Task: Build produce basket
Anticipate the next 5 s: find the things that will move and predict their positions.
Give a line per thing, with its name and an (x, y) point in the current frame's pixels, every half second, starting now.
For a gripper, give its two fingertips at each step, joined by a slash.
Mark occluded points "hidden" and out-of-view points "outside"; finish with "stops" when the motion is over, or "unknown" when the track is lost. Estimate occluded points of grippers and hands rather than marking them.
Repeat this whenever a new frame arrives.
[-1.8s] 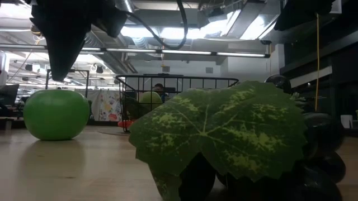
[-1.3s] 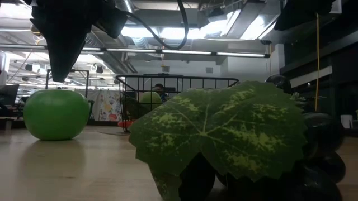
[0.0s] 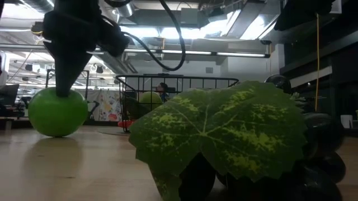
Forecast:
robot's left gripper: (64, 96)/(64, 97) (58, 95)/(58, 94) (60, 94)/(59, 93) (53, 90)/(53, 90) (54, 88)/(54, 87) (66, 93)/(66, 93) (63, 92)/(62, 92) (66, 94)/(66, 94) stops

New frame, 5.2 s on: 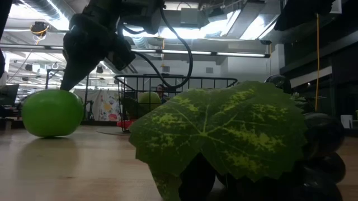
green apple: (53, 113) (57, 107) (43, 108) (12, 103) hidden hidden hidden hidden hidden hidden hidden
robot's left gripper: (59, 91)/(59, 91) (73, 68)/(73, 68) (124, 34)/(124, 34) (128, 35)/(128, 35) (163, 28)/(163, 28) (154, 35)/(154, 35) (136, 17)/(136, 17) (115, 5)/(115, 5) outside outside outside
robot's right gripper: (276, 32)/(282, 32) (276, 32)/(282, 32) (276, 32)/(282, 32) (276, 32)/(282, 32) (276, 32)/(281, 32) (277, 35)/(282, 36) (279, 39)/(283, 41) (280, 39)/(284, 42) (282, 42)/(286, 45) (287, 59)/(290, 60) (286, 57)/(289, 60)

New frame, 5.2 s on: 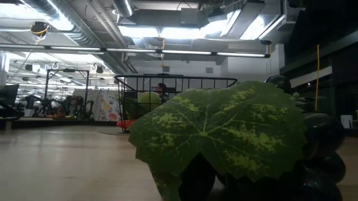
green apple: hidden hidden hidden hidden hidden hidden hidden (77, 25) (191, 4) (179, 43) (180, 45)
robot's left gripper: outside outside outside outside outside outside outside outside outside (183, 28)/(183, 28) (179, 44)/(179, 44)

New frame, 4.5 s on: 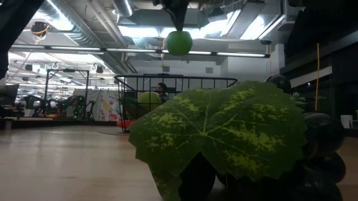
green apple: (179, 43) (180, 45) (181, 46) (177, 72) (176, 98) stops
robot's left gripper: (183, 28)/(183, 28) (179, 44)/(179, 44) (182, 35)/(182, 35) (180, 42)/(180, 40) (181, 41)/(182, 37) (188, 12)/(187, 4) outside (180, 67)/(173, 61) (73, 53)/(65, 48) (85, 56)/(85, 55) (101, 46)/(101, 46)

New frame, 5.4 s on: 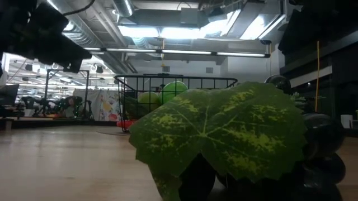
dark grape bunch with green leaves: (239, 144) (239, 144) (239, 144) (239, 144) (239, 144) (239, 144) (239, 144) (239, 144) (239, 144) (227, 143) (200, 130)
robot's left gripper: (91, 53)/(91, 53) (91, 68)/(90, 68) (87, 76)/(87, 75) (86, 78)/(85, 77) (84, 78)/(83, 78) (85, 53)/(84, 52) stops
robot's right gripper: (279, 54)/(284, 56) (279, 54)/(284, 56) (279, 54)/(284, 56) (278, 52)/(282, 55) (280, 54)/(284, 57) (281, 55)/(285, 58) (274, 27)/(270, 37) (240, 32)/(226, 42) (256, 38)/(224, 59) (288, 135)/(237, 146) (238, 137)/(225, 141)

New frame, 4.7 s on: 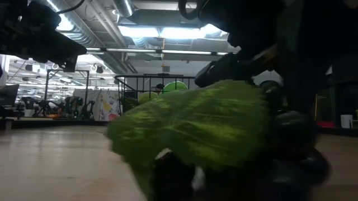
dark grape bunch with green leaves: (219, 143) (187, 121) (196, 104) (187, 24) (166, 1) (180, 16) (194, 32) (208, 93) (213, 105) stops
robot's right gripper: (279, 139)/(232, 149) (219, 137)/(217, 137) (215, 98)/(215, 98) (200, 18)/(200, 18) outside (189, 5)/(189, 5) (190, 9)/(191, 11) (190, 7)/(191, 11) (192, 8)/(193, 13) (222, 13)/(222, 18) outside

